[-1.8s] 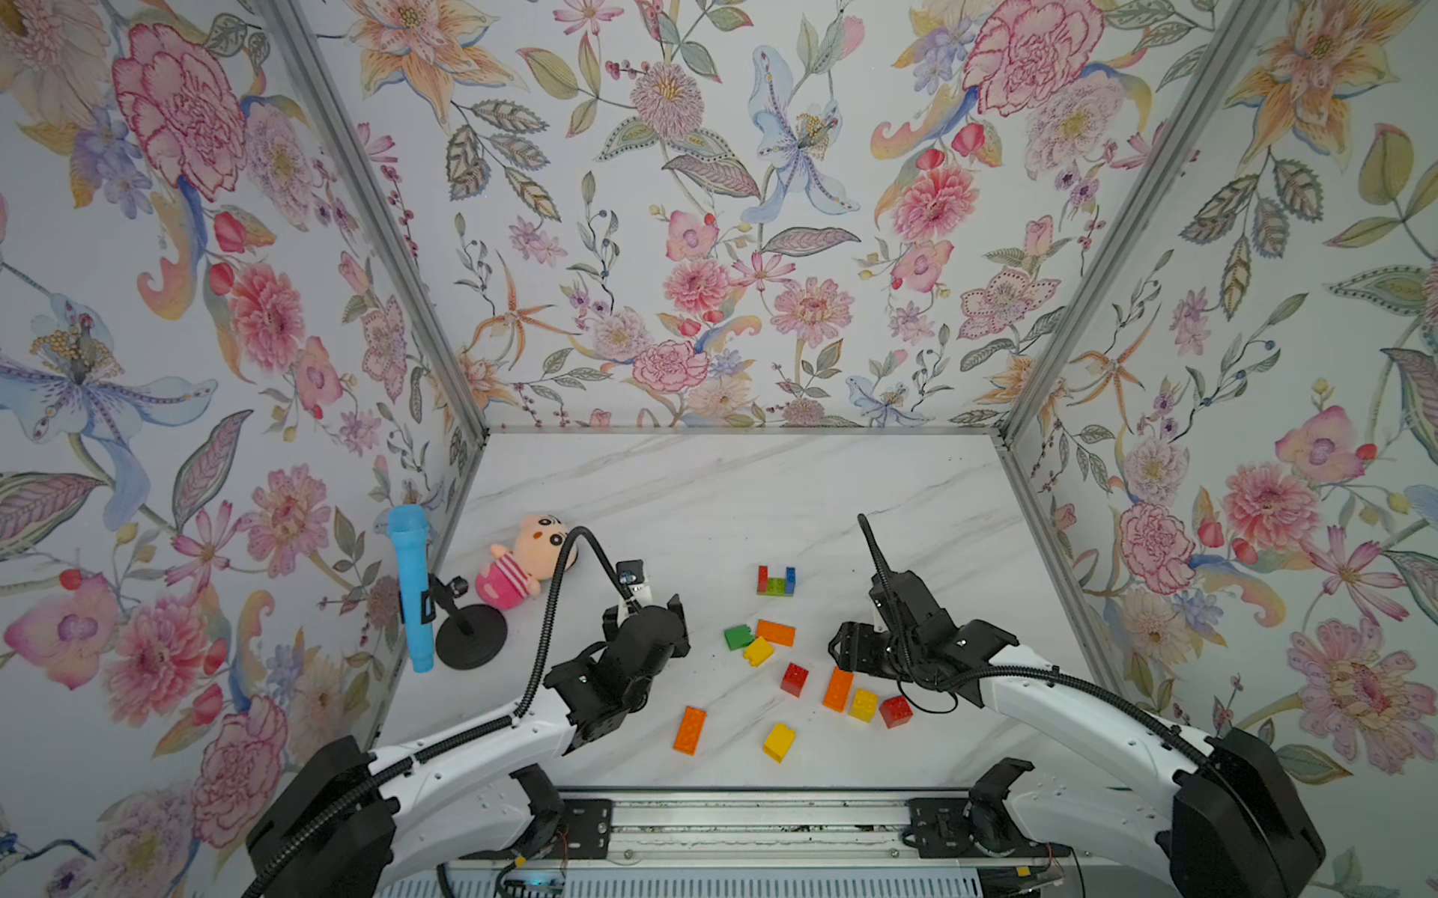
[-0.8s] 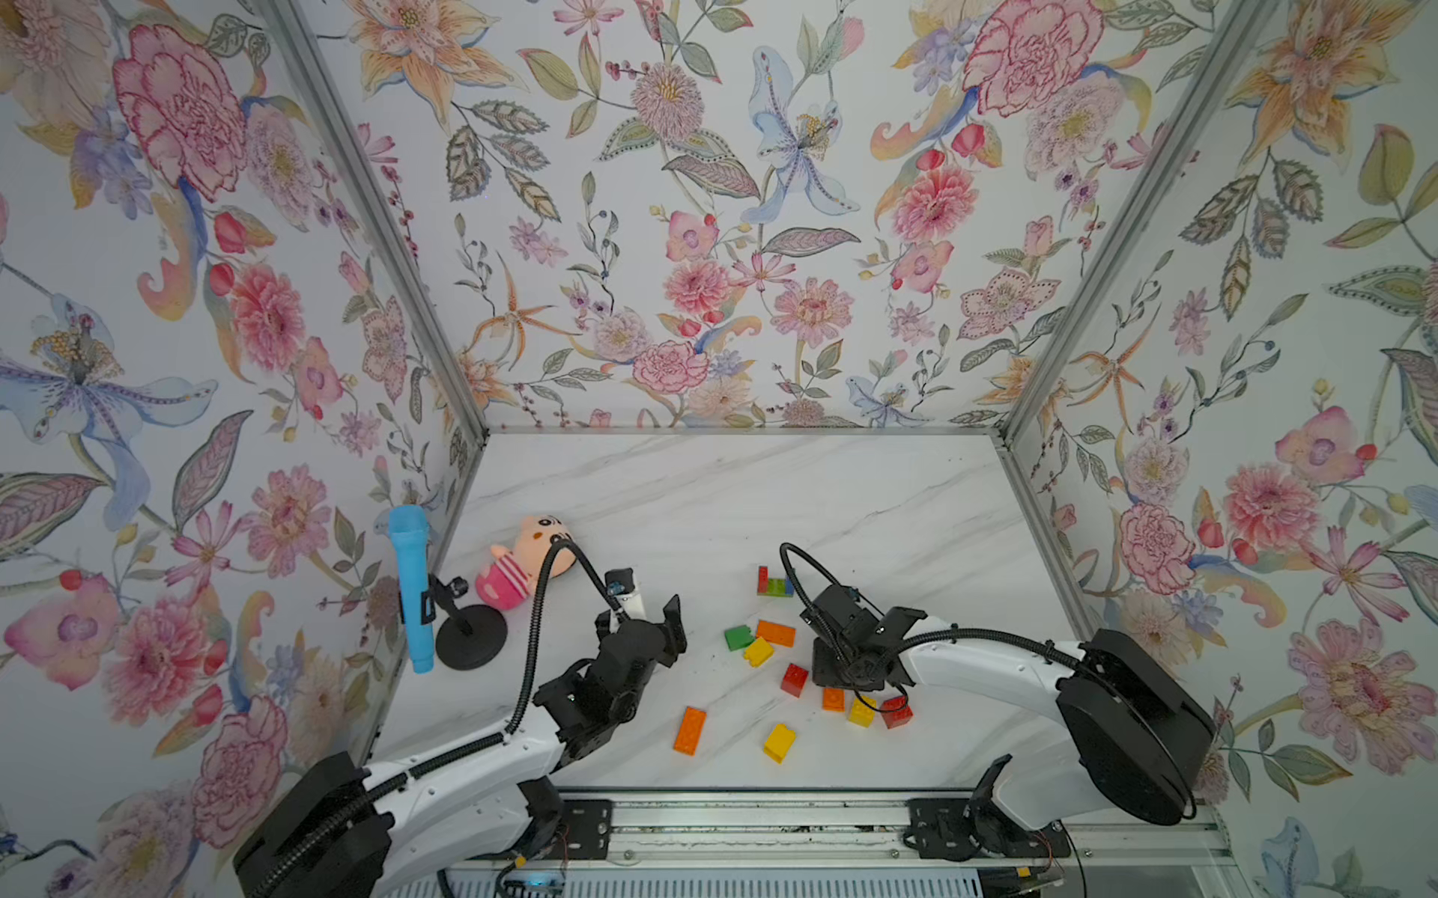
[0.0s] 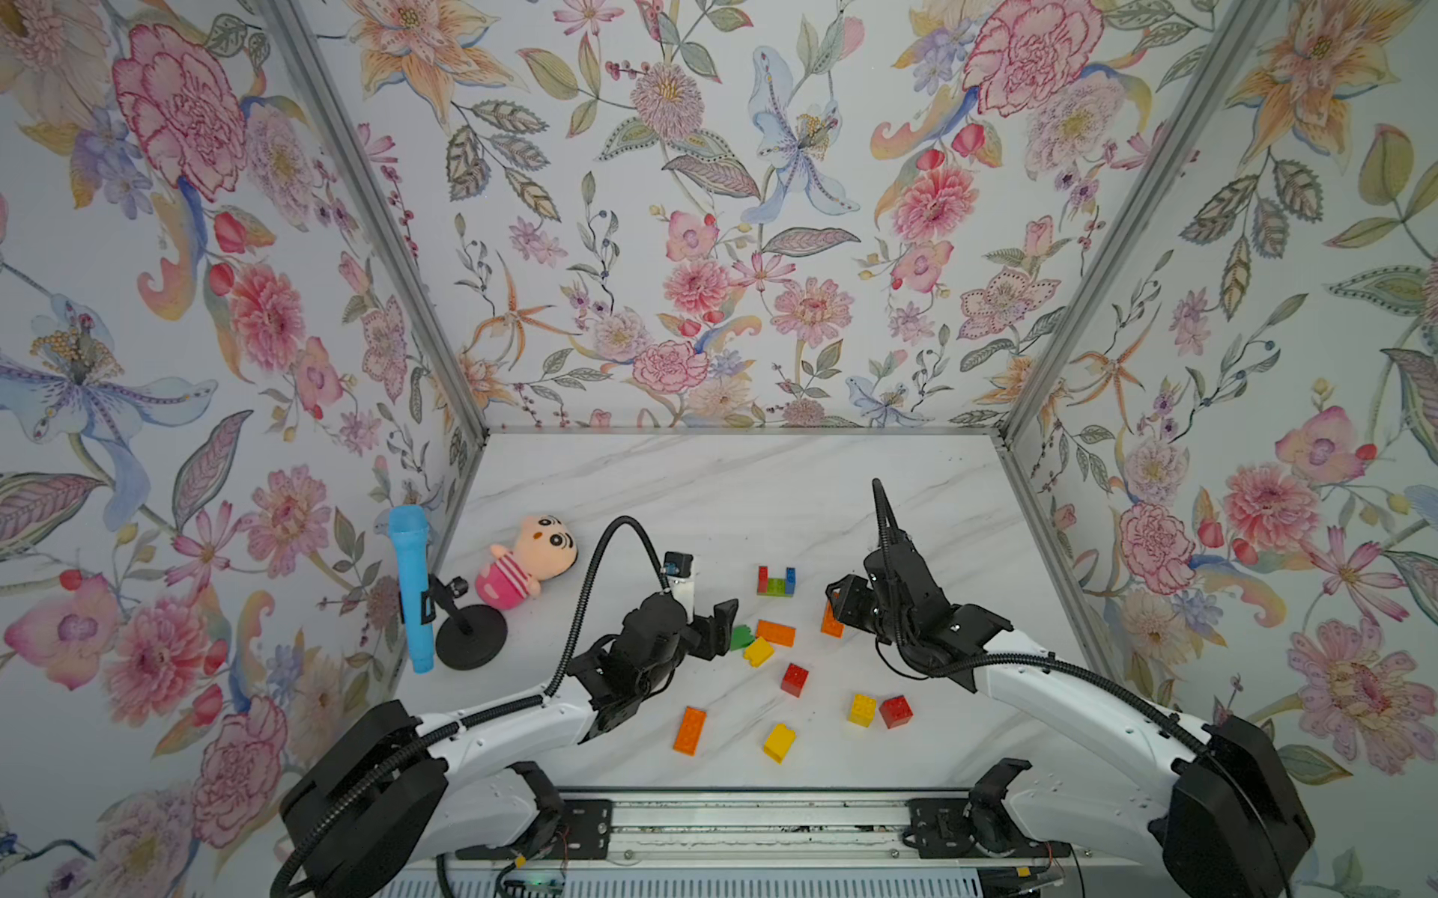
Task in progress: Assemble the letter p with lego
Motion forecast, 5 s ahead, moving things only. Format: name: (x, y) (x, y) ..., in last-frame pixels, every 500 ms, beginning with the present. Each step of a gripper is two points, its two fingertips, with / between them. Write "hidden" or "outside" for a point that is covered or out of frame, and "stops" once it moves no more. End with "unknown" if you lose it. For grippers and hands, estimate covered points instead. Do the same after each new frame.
long orange lego brick: (834, 615) (807, 579) (795, 584) (793, 584) hidden (757, 617) (772, 624) (777, 626) (776, 617) (775, 597) (775, 588)
robot's left gripper: (695, 592)/(737, 602) (760, 591)/(796, 611) (787, 589)/(806, 599) (793, 593)/(800, 597) (737, 594)/(744, 602) (749, 611)/(754, 620) (766, 617)/(771, 626) (771, 618)/(775, 628) (763, 604)/(778, 635) (723, 569)/(761, 613) (731, 577)/(757, 609)
robot's right gripper: (828, 590)/(843, 595) (806, 554)/(818, 559) (793, 569)/(805, 574) (793, 569)/(805, 573) (804, 575)/(828, 565) (781, 610)/(800, 594) (772, 623)/(786, 611) (770, 624)/(779, 616) (770, 623)/(777, 616) (784, 600)/(792, 587) (774, 598)/(781, 579)

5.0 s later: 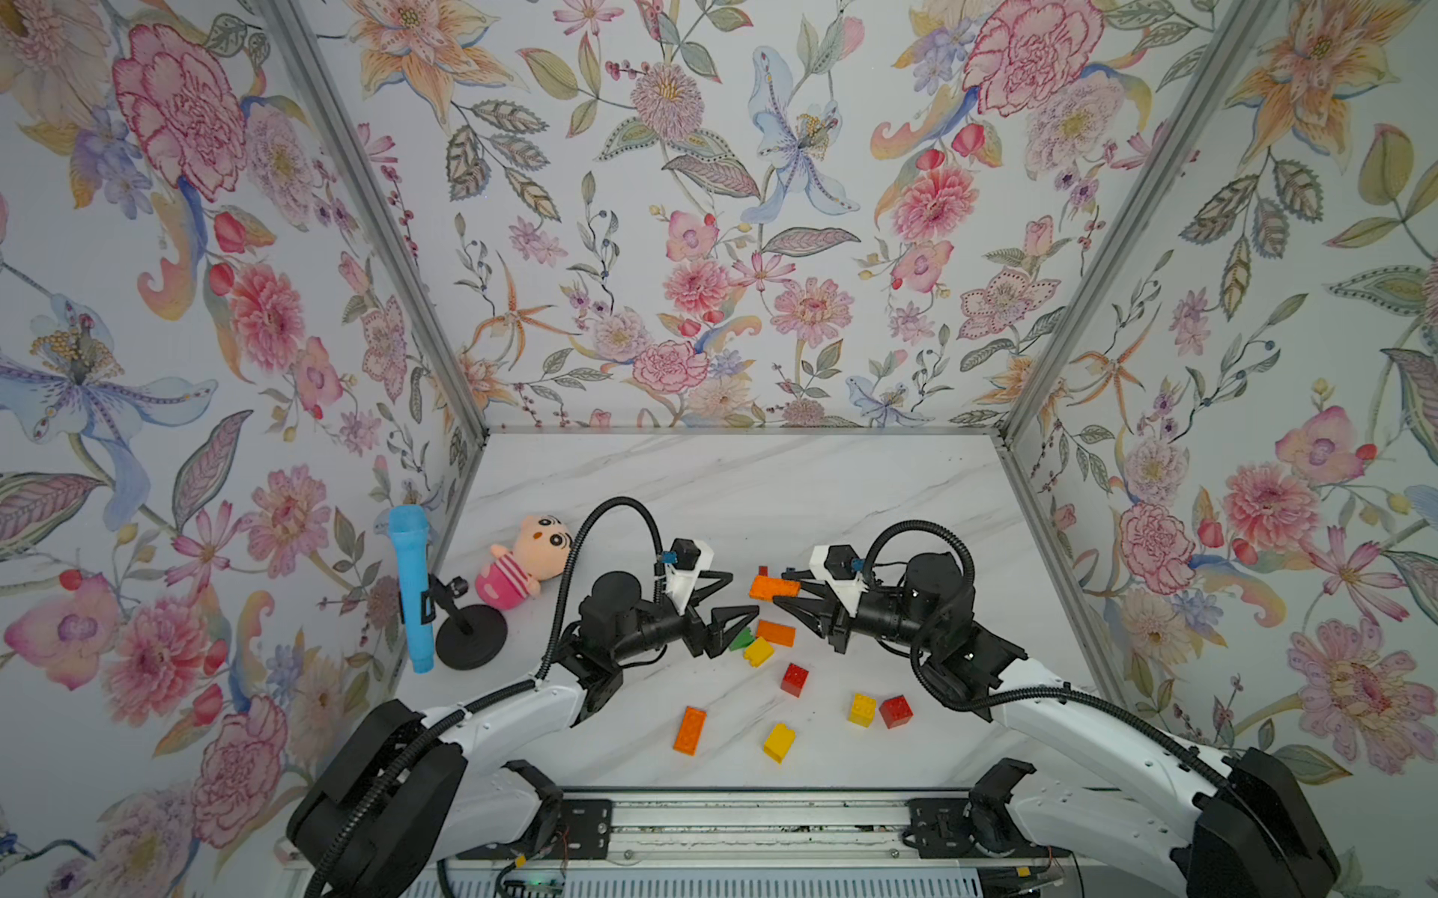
long orange lego brick: (775, 588) (771, 593) (763, 595) (762, 589) (762, 584) (744, 579) (737, 579) (737, 579) (742, 573) (763, 550) (766, 552)
robot's left gripper: (731, 577)/(757, 609) (743, 579)/(757, 599) (745, 587)/(754, 598) (748, 585)/(754, 589) (748, 580)/(753, 583) (733, 574)/(738, 575) (730, 574)/(735, 575) (733, 576)/(738, 577) (728, 575)/(743, 578) (665, 561)/(698, 558) (675, 581)/(708, 577)
robot's right gripper: (774, 598)/(781, 579) (769, 607)/(776, 587) (758, 609)/(765, 589) (758, 601)/(767, 581) (758, 598)/(768, 579) (749, 590)/(766, 560) (737, 601)/(750, 575) (735, 592)/(745, 573) (735, 590)/(744, 574) (766, 561)/(773, 546) (780, 562)/(782, 547)

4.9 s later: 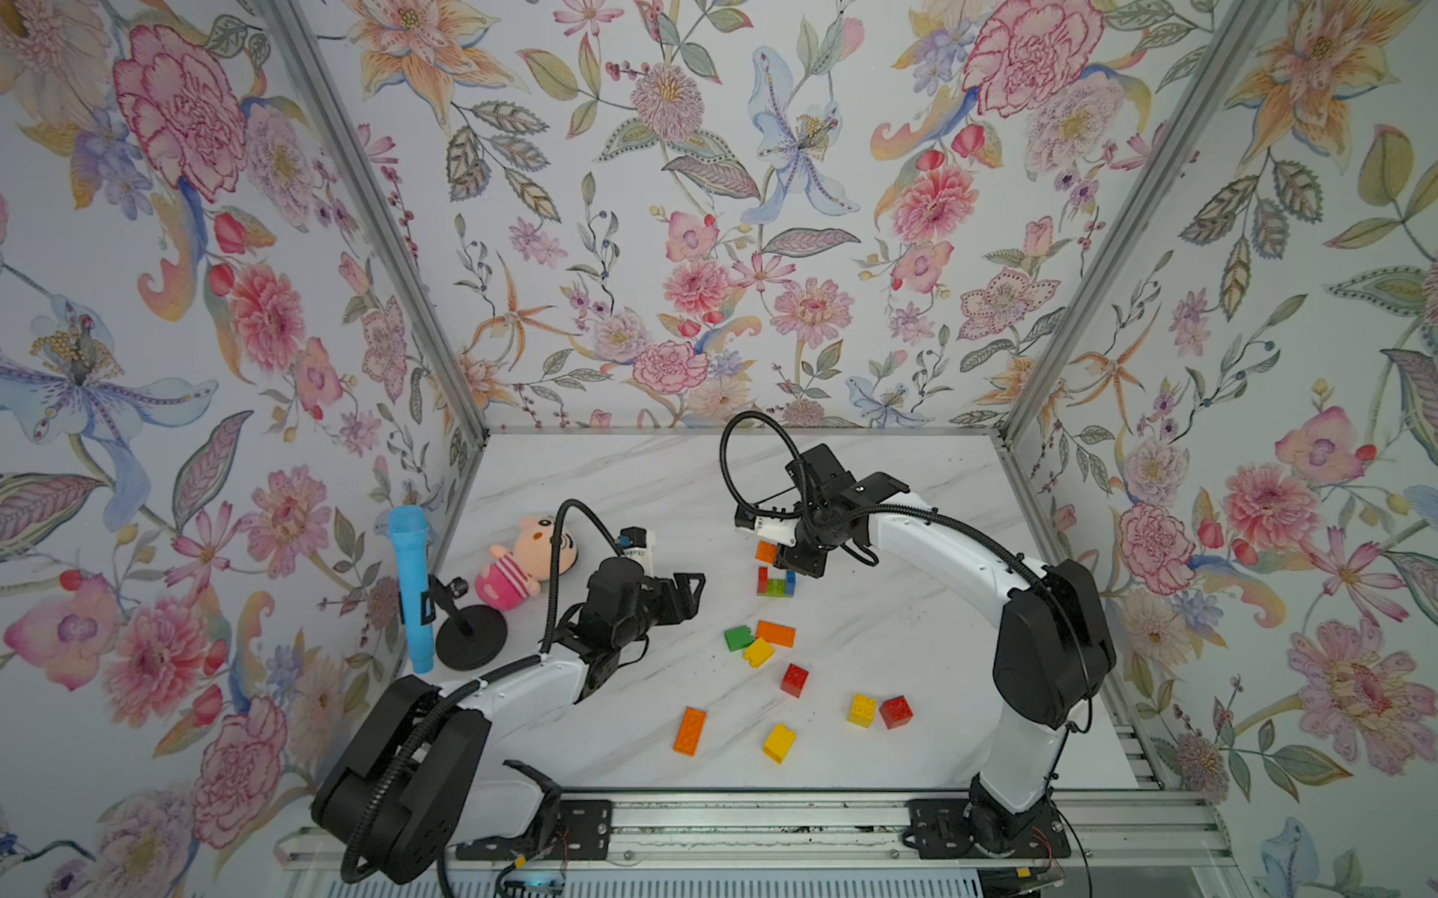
robot's left gripper: (669, 581)/(703, 577) (696, 577)/(727, 574) (715, 572)/(742, 567) (728, 571)/(751, 566) (742, 571)/(761, 567) stops

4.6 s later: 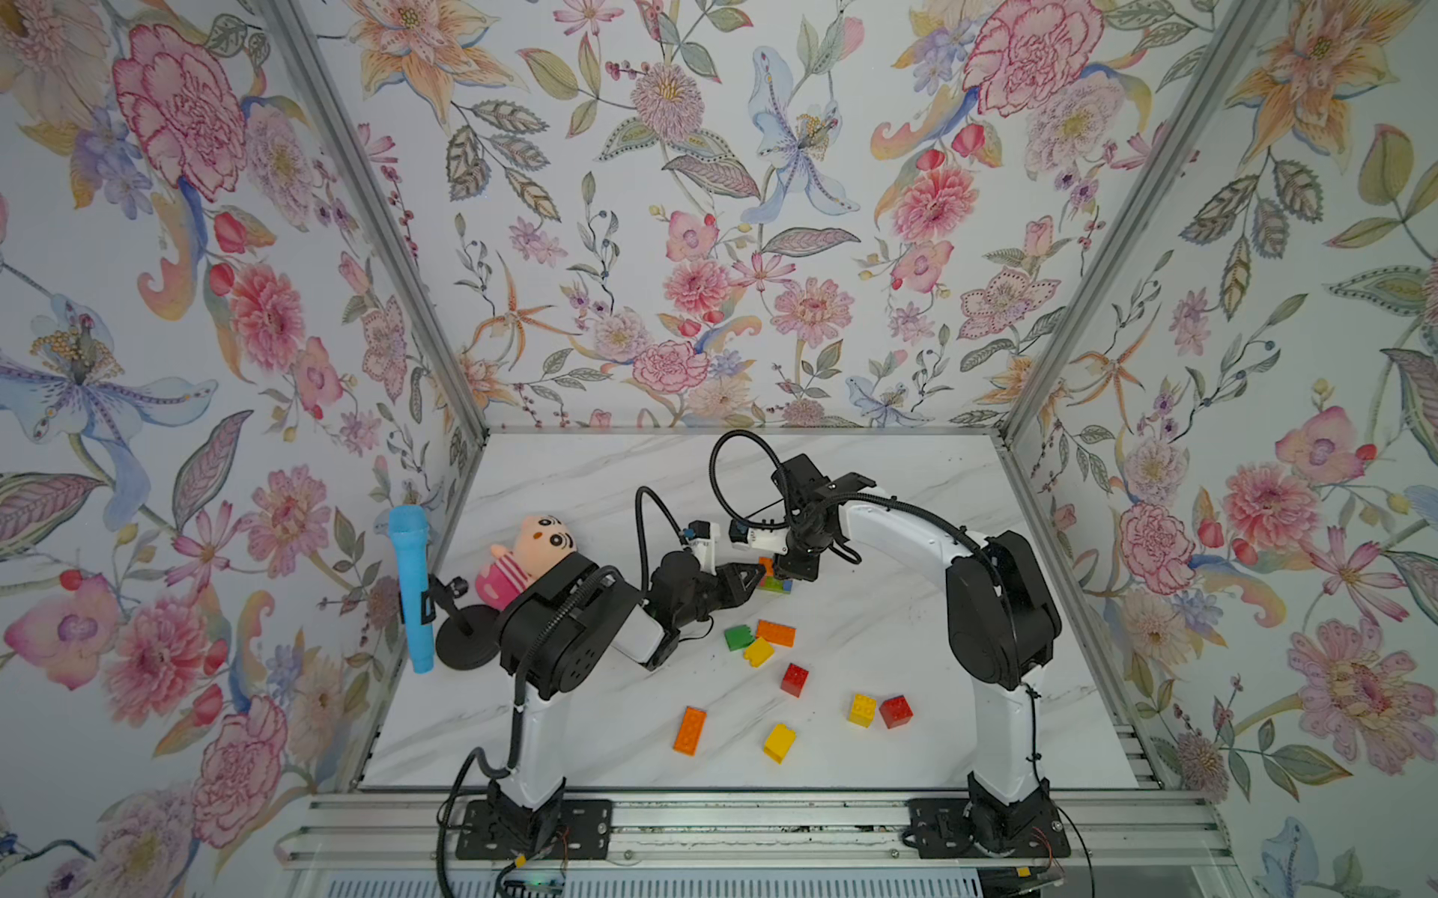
small yellow lego brick: (780, 741) (780, 741) (780, 741) (780, 741) hidden hidden hidden (768, 631) (772, 629) stops
robot's left gripper: (755, 570)/(765, 568) (749, 568)/(763, 565) (722, 570)/(743, 567) (707, 602)/(738, 611) (757, 685)/(794, 720) (766, 719)/(799, 755) (763, 729)/(779, 745) (749, 643)/(767, 655) (766, 596)/(783, 611) (768, 594)/(784, 610) (773, 613)/(788, 630)
robot's right gripper: (776, 577)/(778, 563) (773, 591)/(776, 571) (775, 598)/(782, 561) (808, 552)/(849, 523) (873, 557)/(928, 557) (876, 567)/(931, 569) (873, 569)/(926, 570) (825, 602)/(867, 602) (778, 622)/(814, 618) (780, 620)/(811, 609) (778, 601)/(806, 587)

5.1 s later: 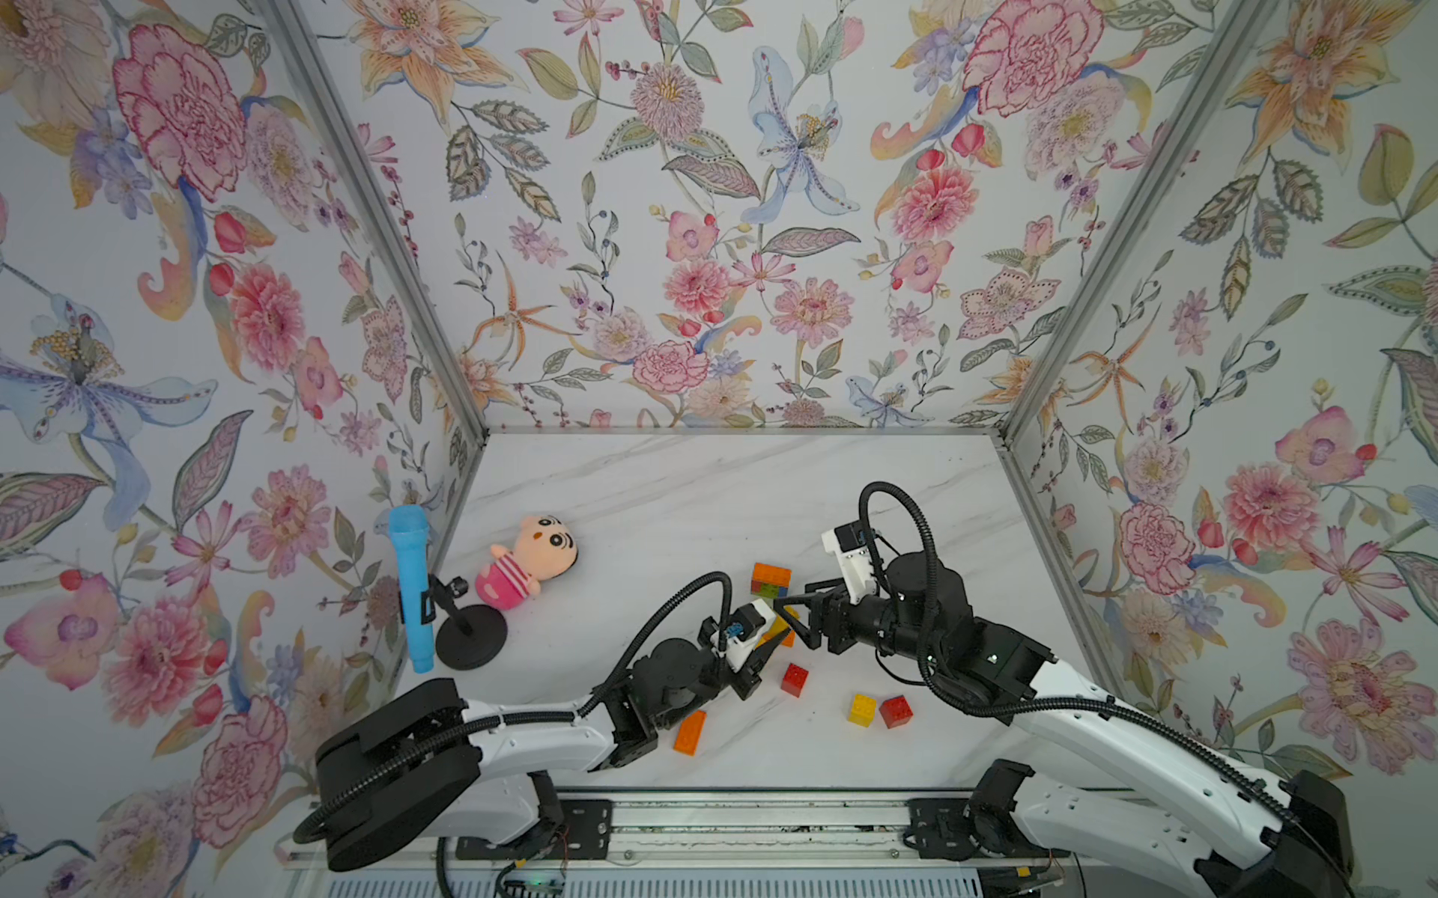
small yellow lego brick: (782, 624) (789, 623) (793, 621) (797, 631) (791, 665) (793, 671) (798, 673) (794, 671) (791, 669) (777, 673) (791, 673)
robot's left gripper: (774, 613)/(789, 631) (776, 616)/(791, 634) (776, 616)/(791, 635) (683, 604)/(734, 639) (613, 596)/(667, 607) stops
robot's right gripper: (775, 603)/(804, 590) (771, 615)/(792, 606) (772, 620)/(785, 614) (784, 638)/(798, 626) (782, 663)/(793, 648) (785, 672)/(795, 657) (791, 674)/(802, 660) (791, 670)/(802, 657) (781, 671)/(792, 658) (768, 673)/(780, 659) (780, 673)/(791, 658)

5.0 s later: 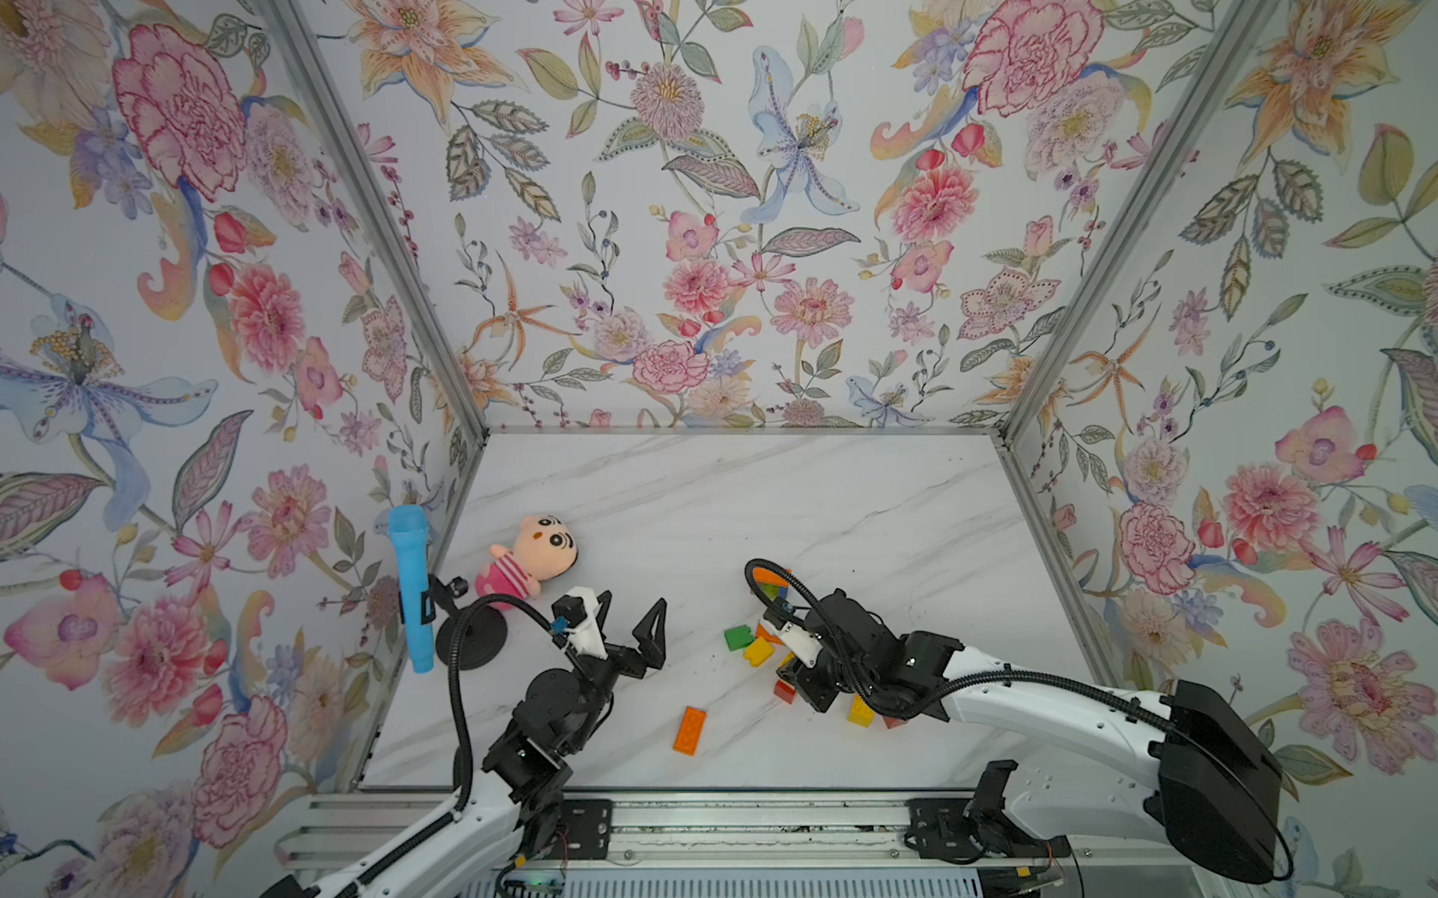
robot's right gripper: (780, 673)/(791, 658) (780, 677)/(791, 663) (764, 683)/(775, 668) stops

